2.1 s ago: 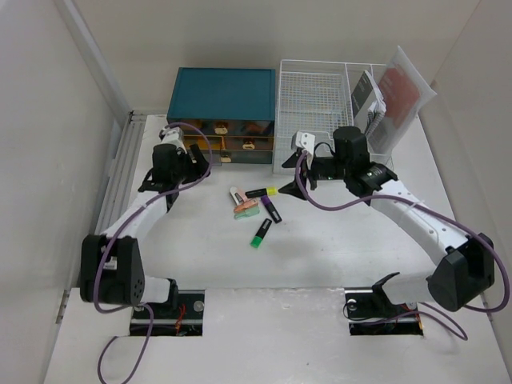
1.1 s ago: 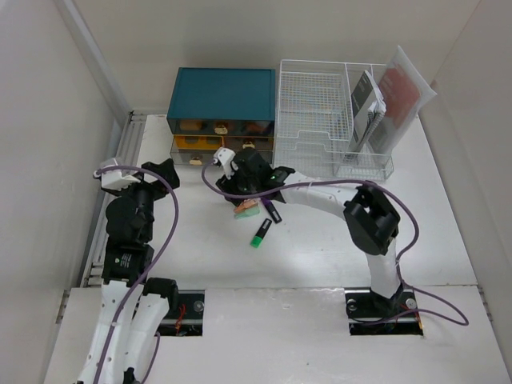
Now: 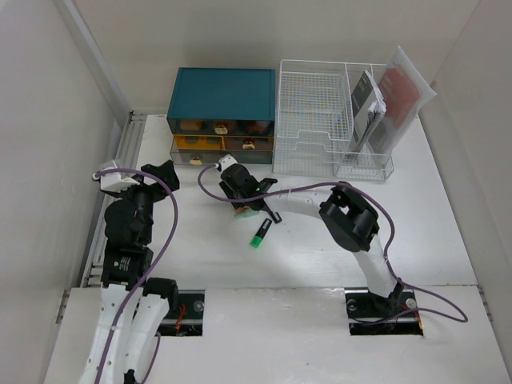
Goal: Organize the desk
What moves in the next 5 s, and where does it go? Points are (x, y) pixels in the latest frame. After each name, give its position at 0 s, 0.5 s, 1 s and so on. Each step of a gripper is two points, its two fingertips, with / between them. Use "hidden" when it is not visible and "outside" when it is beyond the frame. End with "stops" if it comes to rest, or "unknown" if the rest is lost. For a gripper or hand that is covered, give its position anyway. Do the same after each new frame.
robot's left gripper: (142, 171)/(170, 160) (142, 171)/(170, 160) (142, 171)/(169, 160) (142, 171)/(170, 160) (142, 171)/(169, 160) (141, 171)/(169, 160) (141, 171)/(169, 160) (141, 171)/(169, 160) (141, 171)/(169, 160) (141, 171)/(169, 160) (154, 167)/(167, 162)
robot's right gripper: (234, 198)/(241, 194) (233, 199)/(240, 193) (233, 199)/(240, 193) (217, 189)/(221, 181) (209, 161)/(213, 151) (208, 158)/(211, 148) (211, 149)/(214, 139) (215, 143)/(218, 134) (214, 144)/(218, 134) (212, 146)/(217, 133) (220, 134)/(220, 134)

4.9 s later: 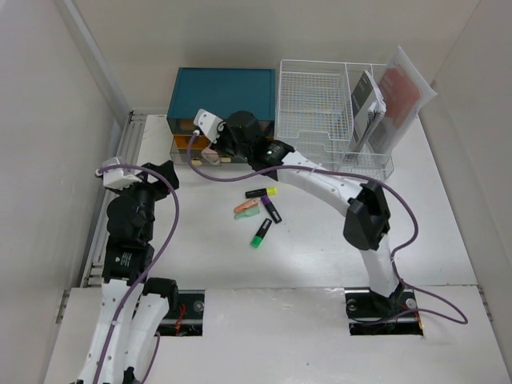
pink and white stapler: (210, 156) (210, 156) (210, 150) (212, 147) (214, 142) stops
robot's left gripper: (146, 170)/(170, 160) (186, 169)/(187, 168) (192, 156)/(193, 155) (187, 152)/(188, 152) (187, 144)/(188, 144) (182, 149)/(191, 144) (185, 151)/(207, 145) (159, 157)/(186, 151) (157, 161)/(185, 154) stops
robot's right gripper: (218, 135)/(218, 135) (249, 159)/(249, 159) (267, 165)/(267, 165) (268, 167)/(268, 167) (269, 168)/(269, 168) (268, 173)/(269, 165) (250, 190)/(260, 166) (232, 162)/(255, 153) (238, 157)/(260, 156) (241, 159)/(262, 158) (241, 149)/(262, 149)

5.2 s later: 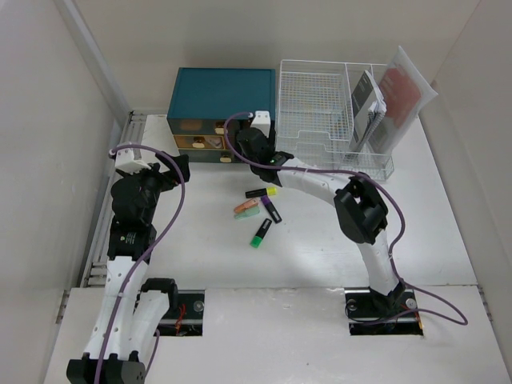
small red drawer: (248, 144) (248, 144) (248, 144) (248, 145) (248, 149) (248, 153) stops
robot's right gripper: (241, 148)/(262, 147) (240, 145)/(260, 145) (239, 146)/(255, 146) (244, 145)/(255, 145) (244, 154)/(255, 154) (244, 164)/(255, 164) (244, 168)/(255, 167) (243, 178)/(265, 175) (240, 206)/(256, 192) (253, 247)/(248, 240) (262, 252)/(255, 245)

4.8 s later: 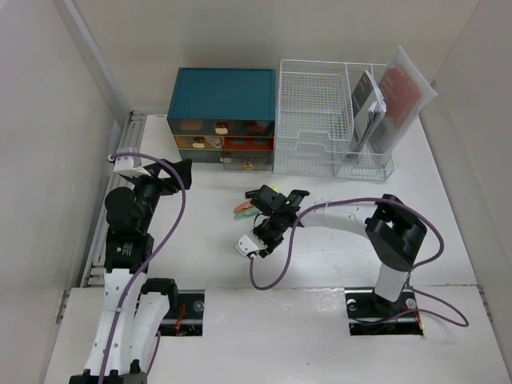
green-capped black highlighter: hidden hidden (258, 230) (258, 230) hidden hidden hidden (251, 150) stops
robot's right gripper: (261, 252)/(256, 246) (261, 247)/(254, 239) (258, 237)/(252, 228) (258, 237)/(254, 230) (249, 221)/(246, 215) (241, 152)/(243, 145) (250, 135)/(253, 127) (253, 140)/(255, 135) (269, 178)/(286, 160) (274, 201)/(293, 190) (270, 205)/(285, 196)

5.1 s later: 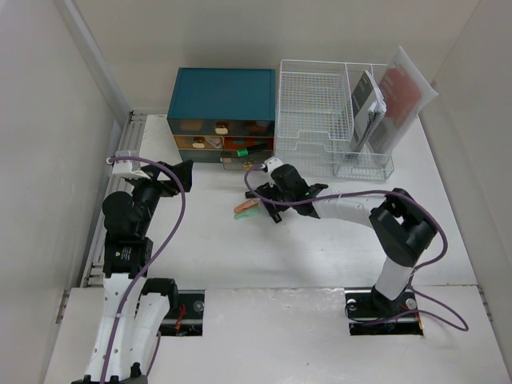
purple-capped black highlighter: (271, 210) (271, 210) (269, 211) (253, 184) hidden (245, 145) (246, 160) stops
robot's right gripper: (267, 206)/(282, 196) (265, 211)/(277, 203) (265, 212)/(269, 209) (253, 186)/(257, 180) (241, 152)/(242, 144) (247, 146)/(248, 138) (246, 148)/(248, 135) (262, 189)/(259, 179) (269, 199)/(266, 190) (269, 196)/(266, 187) (265, 193)/(261, 183)

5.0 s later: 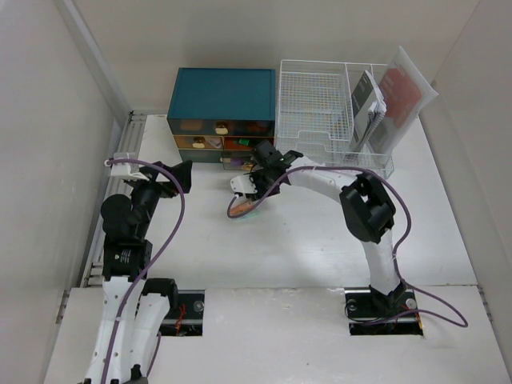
robot's right gripper: (265, 193)/(261, 183) (268, 198)/(264, 188) (268, 198)/(263, 188) (269, 202)/(265, 193) (265, 207)/(262, 198) (262, 206)/(261, 200) (260, 194)/(260, 187) (252, 161)/(253, 153) (250, 152)/(252, 143) (250, 145)/(251, 138) (242, 176)/(242, 176)

